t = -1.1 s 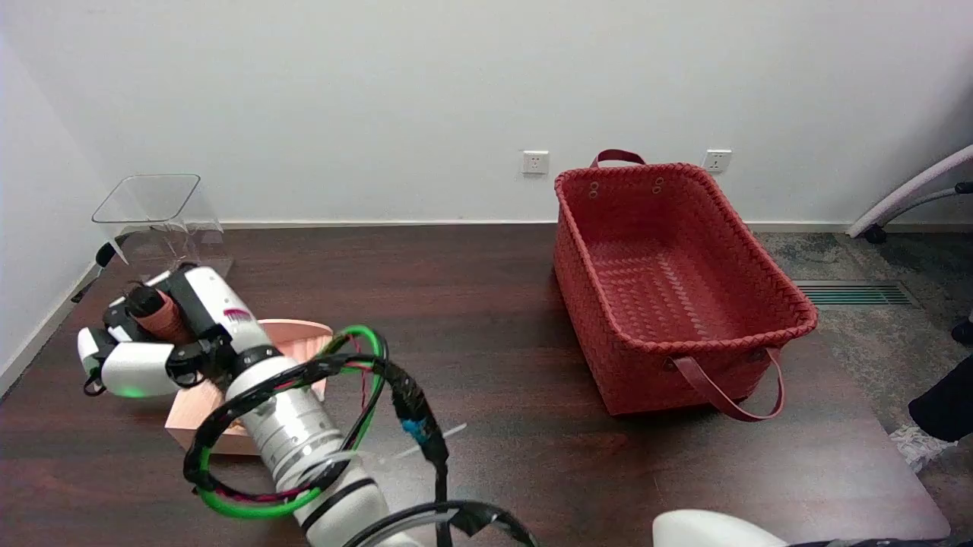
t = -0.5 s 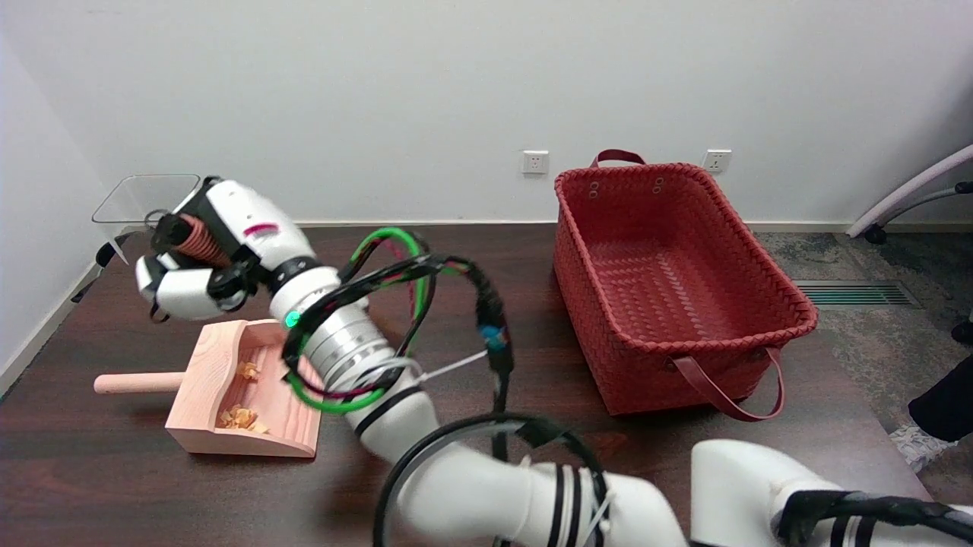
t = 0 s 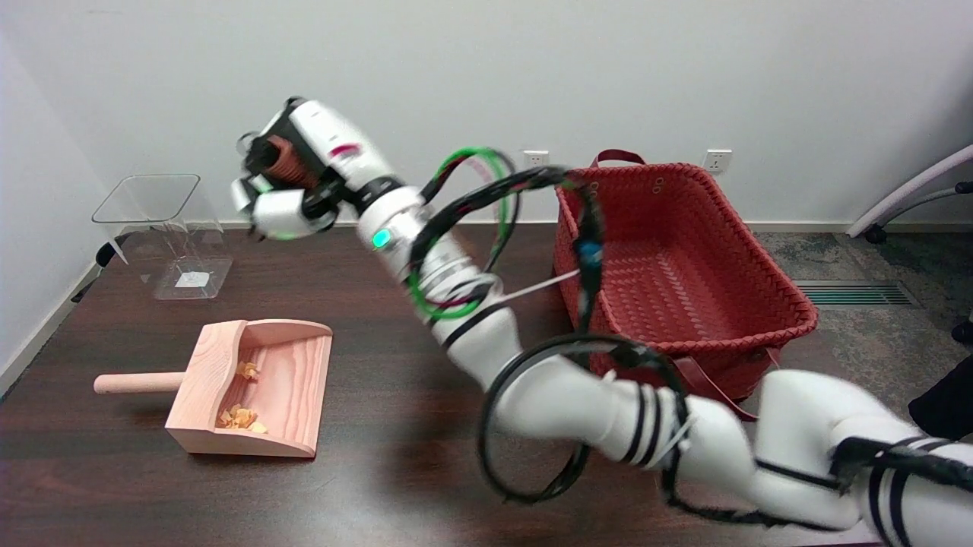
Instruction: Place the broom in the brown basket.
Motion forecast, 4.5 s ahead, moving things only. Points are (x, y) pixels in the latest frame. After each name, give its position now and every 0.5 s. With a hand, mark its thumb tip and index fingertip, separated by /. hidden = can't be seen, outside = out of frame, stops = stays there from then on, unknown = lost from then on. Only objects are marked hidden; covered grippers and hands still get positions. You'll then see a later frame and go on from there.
small straw broom: (372, 234) (505, 161) (574, 156) (629, 168) (636, 219) (631, 250) (621, 261) (612, 263) stops
white five-fingered robot hand: (239, 185)/(251, 155) (378, 100)/(395, 75) (476, 83)/(494, 66) (556, 84)/(575, 73) (567, 136)/(586, 127) (562, 175)/(583, 165) (550, 195)/(577, 183) (549, 188)/(569, 176) (546, 188)/(565, 152) (547, 201)/(617, 103)

